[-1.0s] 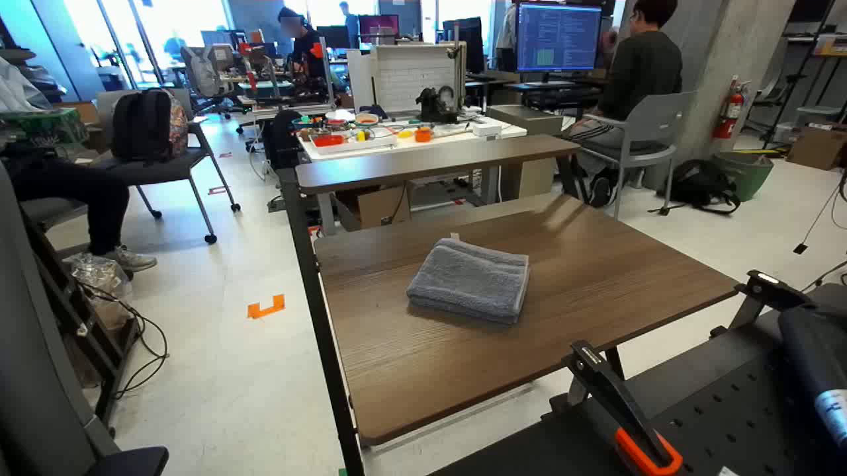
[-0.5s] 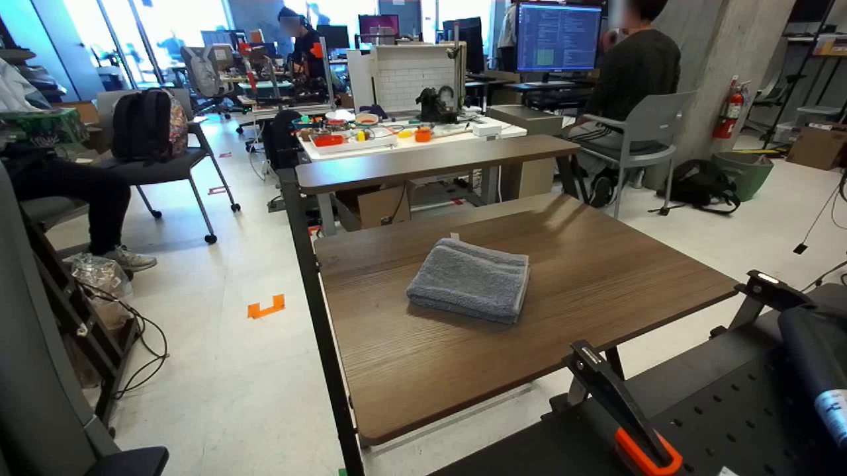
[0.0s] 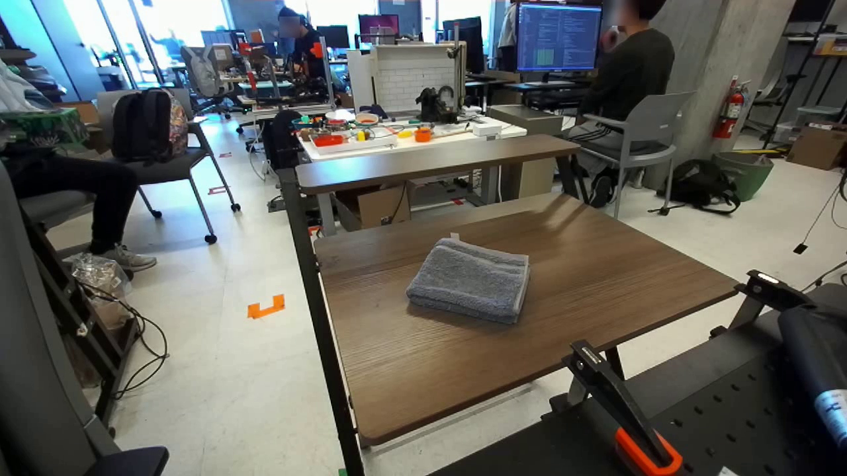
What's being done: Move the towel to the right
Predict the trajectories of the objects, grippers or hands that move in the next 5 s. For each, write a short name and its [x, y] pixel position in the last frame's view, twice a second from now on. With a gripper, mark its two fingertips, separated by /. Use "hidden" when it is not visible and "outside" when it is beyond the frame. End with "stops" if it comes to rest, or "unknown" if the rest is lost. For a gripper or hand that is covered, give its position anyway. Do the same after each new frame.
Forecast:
folded gray towel: [471, 280] [471, 280] [471, 280] [471, 280] [471, 280] [471, 281] [474, 280] [497, 270] [533, 258] [564, 248] [570, 245]
gripper: outside outside/[672, 6] [597, 113]/[520, 126] [511, 197]/[444, 203] [501, 242]/[443, 249] [493, 261]/[440, 269] [498, 271]/[449, 280] [519, 259]/[471, 267] [556, 250]/[509, 256] [591, 242]/[544, 245] [593, 219]/[546, 220]

